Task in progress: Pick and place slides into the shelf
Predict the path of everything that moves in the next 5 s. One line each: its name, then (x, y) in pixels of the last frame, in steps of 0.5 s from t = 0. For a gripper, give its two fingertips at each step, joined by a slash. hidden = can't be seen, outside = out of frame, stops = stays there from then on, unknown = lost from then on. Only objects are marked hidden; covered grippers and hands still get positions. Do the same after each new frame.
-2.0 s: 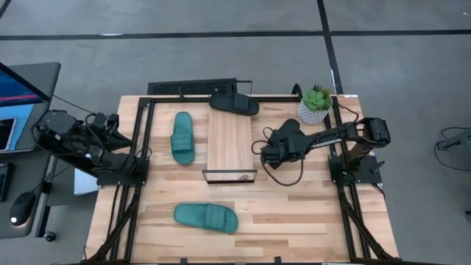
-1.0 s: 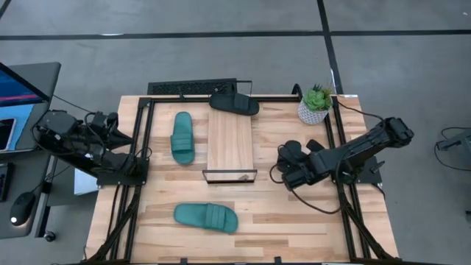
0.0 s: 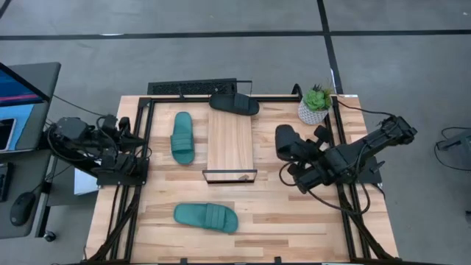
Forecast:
black slide sandal: (287, 143) (283, 133) (276, 132) (269, 131) (264, 132) (263, 134) (262, 134) (261, 135) (257, 136) stops
robot's left gripper: (148, 141)/(148, 142) (151, 131)/(150, 133) (165, 126)/(165, 126) (180, 127)/(182, 126) (201, 127)/(203, 126) (218, 120)/(218, 117) (231, 120)/(230, 116) (231, 115)/(229, 111) stops
robot's right gripper: (298, 141)/(298, 141) (295, 128)/(295, 128) (292, 121)/(292, 121) (282, 125)/(282, 125) (278, 134)/(278, 134) (278, 134)/(278, 134) (277, 135)/(277, 135) (276, 135)/(276, 135) (270, 136)/(270, 136) (266, 134)/(266, 134) (264, 134)/(264, 134)

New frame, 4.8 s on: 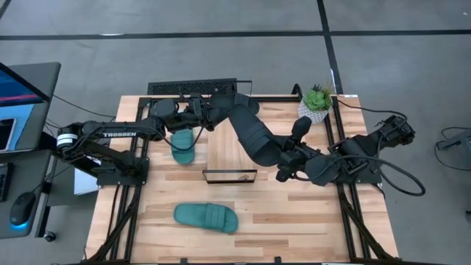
black slide sandal: (255, 135) (254, 135) (252, 132) (243, 135) (241, 135) (240, 135) (240, 137) (241, 139) (242, 135) (243, 125) (240, 110)
robot's left gripper: (231, 114)/(229, 111) (231, 115)/(229, 111) (232, 116)/(230, 113) (232, 116)/(230, 113) (231, 114)/(229, 112) (231, 115)/(230, 115) (231, 116)/(231, 116) (231, 117)/(231, 117) (231, 114)/(230, 114) (229, 107)/(229, 107) (221, 99)/(221, 98)
robot's right gripper: (266, 134)/(266, 134) (264, 133)/(264, 133) (264, 131)/(264, 131) (256, 133)/(256, 133) (253, 132)/(253, 132) (253, 133)/(253, 133) (253, 135)/(253, 131) (255, 142)/(257, 127) (264, 145)/(266, 132) (277, 153)/(278, 141) (295, 150)/(298, 138)

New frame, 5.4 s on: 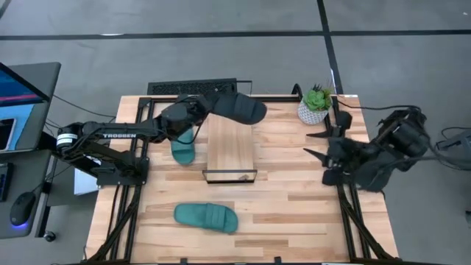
black slide sandal: (235, 107) (227, 116) (223, 122) (222, 120) (226, 122) (231, 121) (230, 119) (229, 119) (231, 118) stops
robot's left gripper: (216, 99)/(216, 98) (211, 111)/(211, 110) (207, 114)/(207, 113) (208, 113)/(208, 112) (214, 114)/(214, 113) (215, 113)/(216, 112) stops

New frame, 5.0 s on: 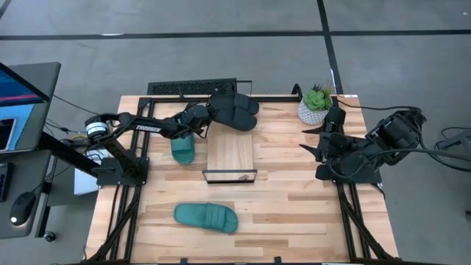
robot's left gripper: (216, 110)/(217, 109) (216, 111)/(218, 108) (217, 111)/(220, 108) (217, 113)/(222, 108) (217, 114)/(223, 108) (217, 111)/(224, 106) (213, 110)/(221, 106) (209, 110)/(218, 107) (213, 116)/(221, 114) (209, 114)/(218, 112) (207, 112)/(216, 109)

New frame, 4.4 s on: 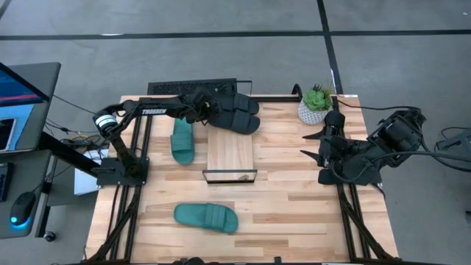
robot's left gripper: (209, 115)/(218, 113) (206, 112)/(215, 109) (208, 112)/(217, 110) (198, 104)/(207, 102) (188, 81)/(196, 83) (164, 98)/(163, 106) (141, 121)/(139, 130) (143, 131)/(142, 141) (162, 136)/(160, 143) (171, 136)/(170, 142) (165, 129)/(167, 125)
robot's right gripper: (301, 150)/(303, 139) (301, 150)/(303, 139) (301, 150)/(303, 139) (301, 150)/(303, 139) (300, 145)/(303, 134) (300, 131)/(306, 121) (281, 146)/(288, 137) (267, 158)/(275, 150) (270, 160)/(277, 151) (286, 147)/(292, 137) (302, 135)/(306, 124)

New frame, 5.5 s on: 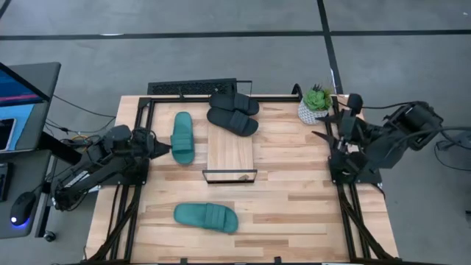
robot's left gripper: (169, 151)/(172, 147) (168, 137)/(172, 134) (166, 123)/(175, 127) (164, 107)/(171, 115) (176, 108)/(180, 117) (174, 108)/(178, 116) (178, 106)/(181, 115) (177, 111)/(180, 120) (180, 109)/(182, 118) (179, 117)/(182, 125) (181, 117)/(182, 122)
robot's right gripper: (312, 132)/(315, 120) (305, 130)/(309, 119) (299, 125)/(304, 114) (298, 128)/(304, 118) (298, 129)/(303, 119) (298, 135)/(302, 125) stops

